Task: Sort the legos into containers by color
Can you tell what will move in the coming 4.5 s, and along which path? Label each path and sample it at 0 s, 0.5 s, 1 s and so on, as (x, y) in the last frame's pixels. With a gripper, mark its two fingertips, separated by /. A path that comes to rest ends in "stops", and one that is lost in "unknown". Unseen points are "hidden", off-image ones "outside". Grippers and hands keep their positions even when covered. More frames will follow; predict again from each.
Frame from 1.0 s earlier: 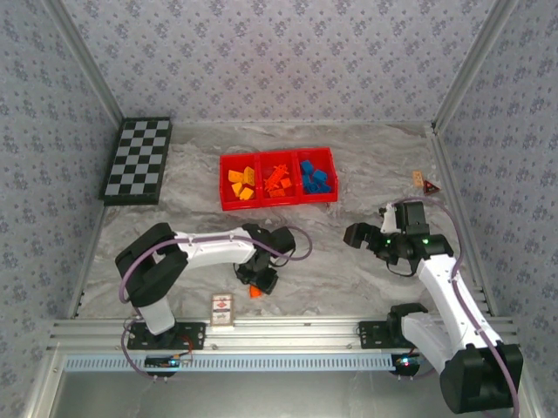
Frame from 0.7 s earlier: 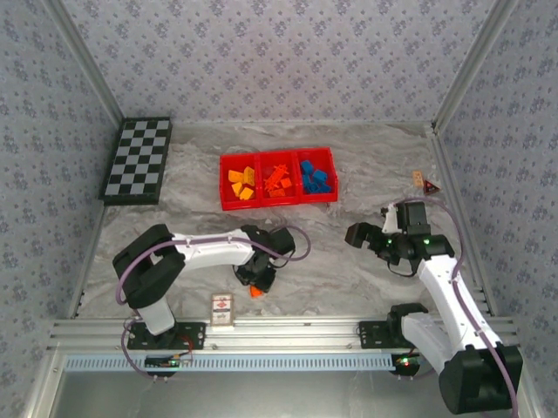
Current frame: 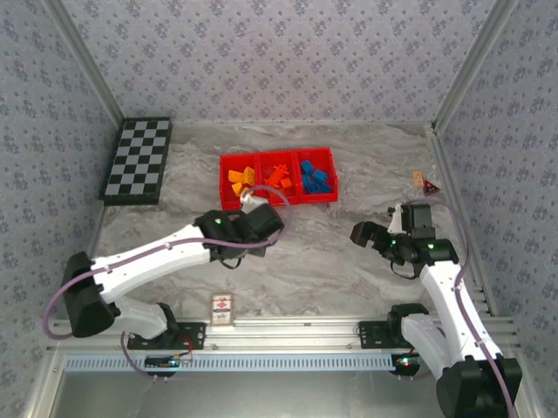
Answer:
robot's left gripper: (245, 233)/(256, 235) (255, 166)/(266, 167) (276, 156)/(285, 157) (270, 167)/(286, 168) (246, 167)/(273, 170) (182, 195)/(217, 198) (144, 223)/(179, 215) (146, 229)/(176, 220) (154, 204)/(184, 199) (153, 204)/(183, 199)
robot's right gripper: (355, 235)/(380, 248) (357, 234)/(383, 246) (359, 233)/(384, 245) (359, 232)/(385, 244) (360, 231)/(386, 243) (364, 215)/(389, 228) (378, 202)/(410, 208) (379, 202)/(409, 206) stops

